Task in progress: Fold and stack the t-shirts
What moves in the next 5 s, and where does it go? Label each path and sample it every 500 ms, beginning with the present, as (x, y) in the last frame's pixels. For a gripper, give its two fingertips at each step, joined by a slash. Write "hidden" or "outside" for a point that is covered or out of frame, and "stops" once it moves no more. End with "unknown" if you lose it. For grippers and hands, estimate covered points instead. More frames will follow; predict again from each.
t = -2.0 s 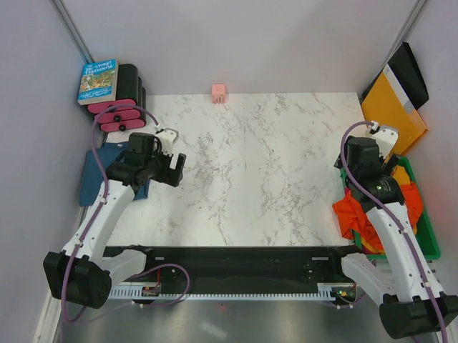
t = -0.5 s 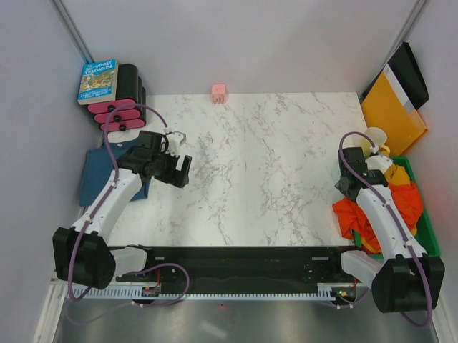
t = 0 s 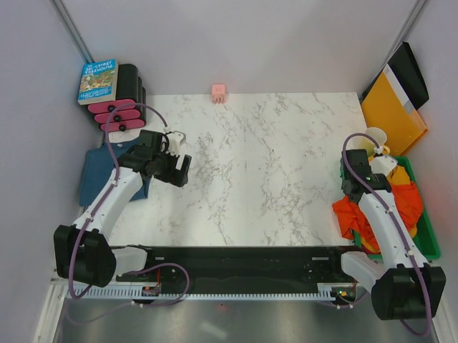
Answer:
orange t-shirt: (376, 213) (333, 159) (272, 173) (251, 192) stops
robot's left gripper: (166, 172)/(187, 180) (163, 160)/(185, 169) (159, 149)/(182, 158) (157, 156)/(181, 164) (169, 166)/(189, 173) (177, 187)/(190, 194) (178, 200)/(189, 205) (178, 204)/(188, 207) (179, 204)/(179, 204) (177, 194)/(188, 198) (179, 195)/(185, 199)
robot's right gripper: (357, 194)/(357, 194) (326, 102)/(326, 102) (221, 129)/(221, 129) (210, 157)/(227, 154) (241, 157)/(259, 155) (254, 168)/(272, 168) (258, 173)/(276, 173) (261, 174)/(278, 175) (266, 177)/(283, 179) (267, 179)/(284, 181) (270, 180)/(287, 182)

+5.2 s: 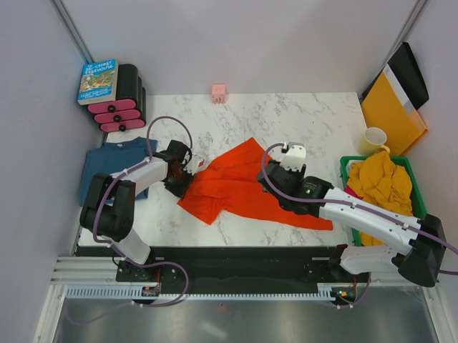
orange t-shirt: (250, 189) (250, 189) (250, 189) (250, 189) (250, 189) (250, 188) (250, 186) (248, 186) (247, 186) (247, 186) (242, 183)
robot's left gripper: (179, 196)/(184, 199) (176, 194)/(184, 200) (174, 202)/(183, 208) (177, 206)/(186, 213) (177, 209)/(181, 213) (177, 208)/(177, 208) (171, 152)/(171, 152) (175, 160)/(175, 160) (175, 165)/(175, 165) (174, 167)/(174, 167) (173, 172)/(173, 172)
robot's right gripper: (270, 179)/(287, 182) (273, 182)/(291, 185) (274, 185)/(292, 187) (273, 186)/(290, 188) (272, 186)/(290, 188) (273, 185)/(290, 187) (297, 191)/(310, 195) (298, 209)/(311, 215) (292, 225)/(307, 231) (294, 234)/(308, 242) (295, 235)/(296, 236)

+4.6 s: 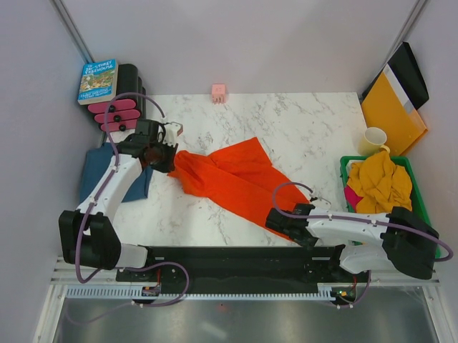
orange t-shirt: (247, 186) (241, 182) (228, 169) (228, 145) (227, 136) (221, 165) (213, 137) (219, 130) (228, 165) (222, 193) (217, 203)
robot's left gripper: (174, 168)/(174, 168) (173, 171)/(173, 171) (158, 143)/(158, 143) (113, 97)/(113, 97) (100, 99)/(100, 99) (126, 130)/(126, 130) (111, 79)/(111, 79) (120, 123)/(120, 123) (97, 119)/(97, 119) (122, 134)/(122, 134) (145, 149)/(145, 149)
robot's right gripper: (294, 234)/(308, 243) (295, 235)/(295, 235) (269, 160)/(269, 160) (347, 97)/(347, 97) (343, 99)/(343, 99) (318, 146)/(318, 146) (299, 84)/(299, 84) (317, 129)/(317, 129) (357, 124)/(357, 124) (319, 145)/(319, 145) (296, 154)/(304, 155)

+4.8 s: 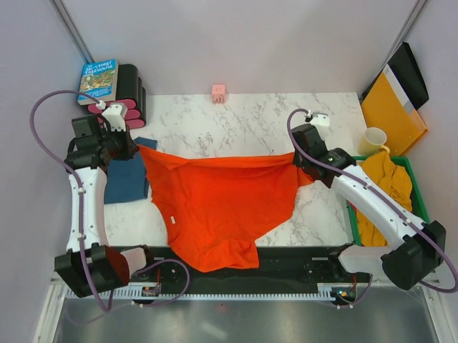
orange t-shirt: (218, 202) (216, 204) (214, 207) (213, 209) (213, 209) (213, 210) (213, 210) (215, 208) (222, 196) (239, 176) (245, 170)
robot's left gripper: (138, 147)/(138, 147) (148, 146)/(148, 146) (149, 150)/(149, 150) (150, 151)/(150, 151) (150, 153)/(150, 153) (151, 154)/(151, 154) (151, 155)/(151, 155) (151, 156)/(151, 156) (141, 138)/(141, 138) (101, 127)/(101, 127) (45, 148)/(45, 148)
robot's right gripper: (303, 156)/(303, 156) (292, 148)/(306, 150) (292, 174)/(302, 177) (292, 177)/(301, 180) (294, 180)/(296, 181) (294, 183)/(301, 186) (295, 186)/(299, 188) (299, 186)/(299, 186) (318, 133)/(318, 133) (377, 111)/(377, 111) (415, 96)/(415, 96)

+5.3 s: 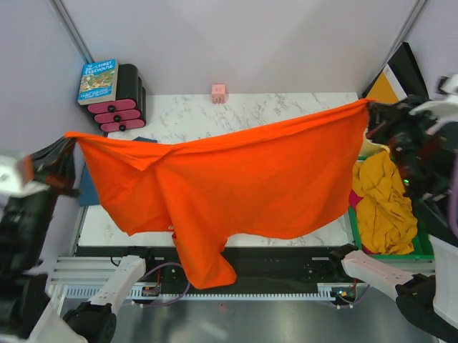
orange t-shirt: (228, 182) (225, 158) (223, 134) (225, 156) (236, 199) (240, 209) (234, 183) (231, 172) (232, 166) (232, 168) (232, 173)
robot's left gripper: (75, 129)/(75, 129) (146, 102)/(146, 102) (103, 90)/(103, 90) (54, 112)/(54, 112) (147, 131)/(147, 131) (170, 141)/(170, 141) (173, 105)/(173, 105) (181, 94)/(181, 94) (179, 86)/(179, 86) (176, 90)/(176, 90) (175, 109)/(175, 109)
robot's right gripper: (371, 100)/(371, 100) (318, 98)/(318, 98) (358, 89)/(358, 89) (392, 87)/(392, 87) (317, 131)/(317, 131) (302, 140)/(302, 140) (309, 130)/(309, 130) (305, 118)/(305, 118) (306, 114)/(306, 114) (309, 111)/(309, 111) (316, 128)/(316, 128)

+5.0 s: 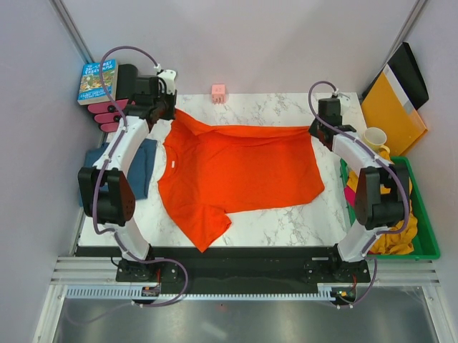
robot's left gripper: (175, 111)/(175, 111) (173, 136)/(173, 136) (174, 157)/(174, 157) (175, 171)/(175, 171) (167, 172)/(185, 177) (184, 151)/(187, 152) (185, 157)/(189, 158) (188, 142)/(192, 143) (190, 151)/(193, 151) (187, 142)/(190, 142) (183, 130)/(191, 132)
robot's right gripper: (316, 130)/(316, 130) (317, 146)/(317, 146) (318, 151)/(318, 151) (319, 157)/(319, 157) (309, 149)/(327, 158) (309, 143)/(309, 143) (309, 153)/(325, 161) (305, 135)/(305, 135) (294, 144)/(294, 144) (295, 140)/(295, 140) (293, 131)/(299, 135)

